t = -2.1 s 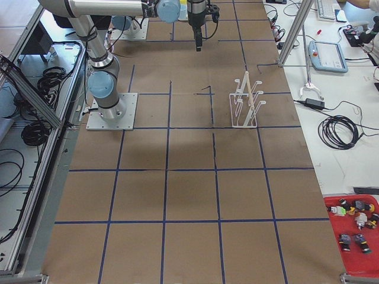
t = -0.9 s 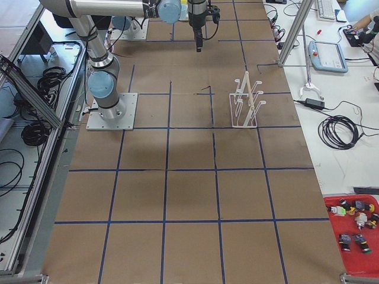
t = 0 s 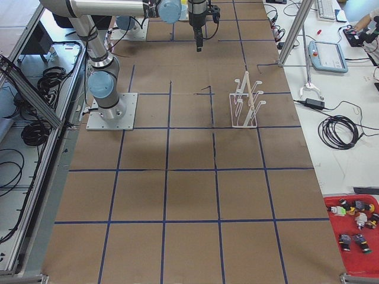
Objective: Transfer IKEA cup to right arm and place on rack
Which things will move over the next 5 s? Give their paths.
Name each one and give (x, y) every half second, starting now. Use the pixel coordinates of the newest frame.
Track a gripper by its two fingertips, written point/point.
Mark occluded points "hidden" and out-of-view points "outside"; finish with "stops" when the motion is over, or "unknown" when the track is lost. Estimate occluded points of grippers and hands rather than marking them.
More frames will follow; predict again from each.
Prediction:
robot's left gripper: outside outside outside (206, 0)/(206, 7) (202, 8)/(202, 14) (201, 10)/(201, 17) (202, 10)/(202, 16) (203, 10)/(203, 10) outside outside outside
robot's right gripper: (197, 40)/(199, 51) (197, 40)/(199, 51) (198, 41)/(200, 53) (199, 42)/(201, 53) (199, 42)/(200, 54) (199, 42)/(201, 54) (199, 42)/(201, 54) (199, 42)/(201, 54) (199, 42)/(201, 54) (205, 36)/(208, 49) (216, 27)/(217, 41)

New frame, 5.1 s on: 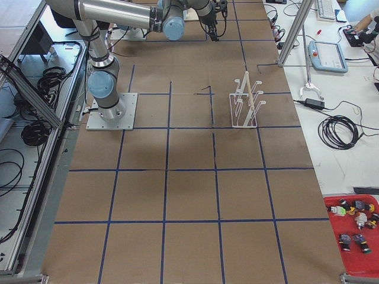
white cup: hidden hidden (219, 7) (213, 12) (208, 17) (208, 18) stops
robot's left gripper: outside outside (215, 4)/(215, 4) (205, 13)/(205, 13) (204, 16)/(203, 16) (204, 16)/(203, 16) (204, 16)/(203, 16) (204, 16)/(203, 16) (204, 16)/(203, 16) (204, 15)/(203, 15) (206, 14)/(201, 14)
robot's right gripper: (217, 25)/(218, 40) (221, 18)/(217, 36) (220, 15)/(212, 31) (215, 15)/(206, 29) (212, 16)/(202, 28) (212, 17)/(202, 29) (214, 14)/(204, 27) (216, 14)/(205, 26) (216, 14)/(206, 26) (216, 15)/(209, 24) (217, 15)/(209, 24)

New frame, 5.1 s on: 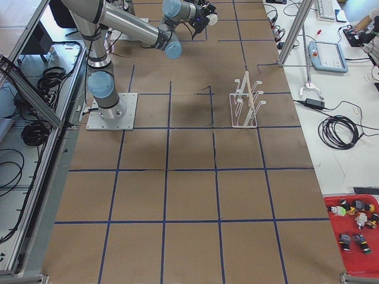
white cup: (211, 18) (222, 24) (232, 30) (244, 42) (257, 54) (266, 65) (267, 70) (267, 75) (261, 84) (257, 89) (257, 89)
robot's left gripper: (207, 14)/(201, 14) (212, 6)/(201, 6) (218, 1)/(211, 2) (219, 1)/(218, 4) outside/(207, 0) outside outside outside outside outside/(182, 3) (184, 6)/(183, 11)
robot's right gripper: (217, 15)/(209, 24) (219, 14)/(211, 23) (236, 23)/(230, 34) (251, 36)/(249, 49) (263, 47)/(264, 58) (272, 61)/(274, 70) (273, 68)/(275, 76) (269, 70)/(270, 79) (264, 73)/(265, 82) (262, 71)/(265, 83) (263, 69)/(265, 81)

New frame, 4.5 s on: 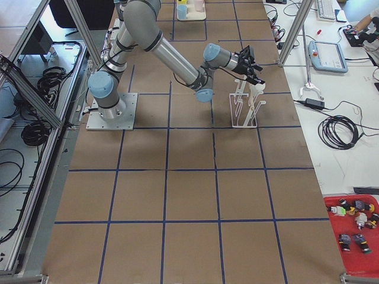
light blue cup: (182, 11) (182, 11) (182, 11) (182, 11) hidden hidden hidden hidden (230, 0) (225, 6) (219, 11)
robot's left gripper: outside/(181, 2) (184, 5)/(183, 11) (183, 9)/(183, 15) (183, 10)/(182, 15) (184, 12)/(183, 14) (191, 5)/(191, 5) outside outside outside (222, 4)/(222, 4) (215, 10)/(214, 10)
robot's right gripper: (262, 71)/(265, 83) (263, 70)/(265, 82) (265, 61)/(267, 73) (260, 46)/(262, 59) (244, 25)/(244, 43) (228, 15)/(226, 34) (219, 11)/(214, 28) (217, 10)/(210, 26) (217, 12)/(209, 25) (215, 10)/(206, 23) (213, 9)/(205, 22)

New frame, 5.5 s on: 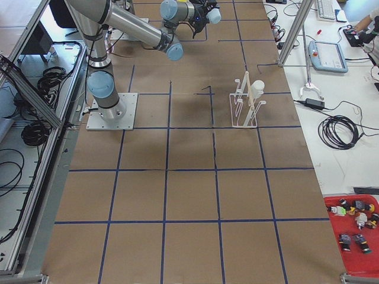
light blue cup: (214, 15) (214, 16) (214, 16) (214, 16) (214, 15) (214, 15) (215, 15) (215, 15) (222, 18) (234, 23) (246, 38)
robot's left gripper: (209, 12)/(208, 12) (207, 13)/(207, 13) (207, 13)/(207, 13) (208, 12)/(207, 12) (208, 12)/(207, 12) (208, 12)/(207, 12) (208, 12)/(208, 12) (211, 10)/(206, 11) (215, 3)/(205, 4) outside outside
robot's right gripper: (219, 9)/(210, 22) (220, 10)/(211, 22) (219, 10)/(209, 23) (219, 9)/(209, 22) (221, 10)/(211, 22) (221, 10)/(212, 22) (221, 11)/(214, 21) (221, 11)/(214, 21) (224, 10)/(217, 19) (240, 17)/(234, 28) (253, 33)/(250, 46)

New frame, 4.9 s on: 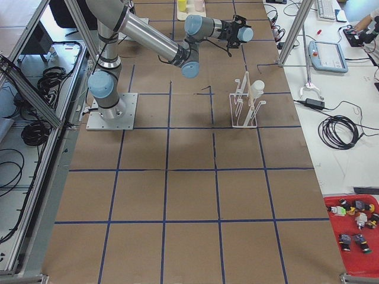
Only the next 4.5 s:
light blue cup: (245, 34) (255, 55) (263, 71) (270, 84) (272, 93) (266, 100) (261, 105) stops
robot's right gripper: (251, 30)/(248, 43) (260, 46)/(260, 59) (269, 70)/(270, 80) (279, 81)/(280, 91) (278, 89)/(279, 99) (271, 93)/(272, 103) (269, 91)/(269, 105) (270, 83)/(271, 97) (260, 65)/(261, 79) (233, 49)/(235, 62)

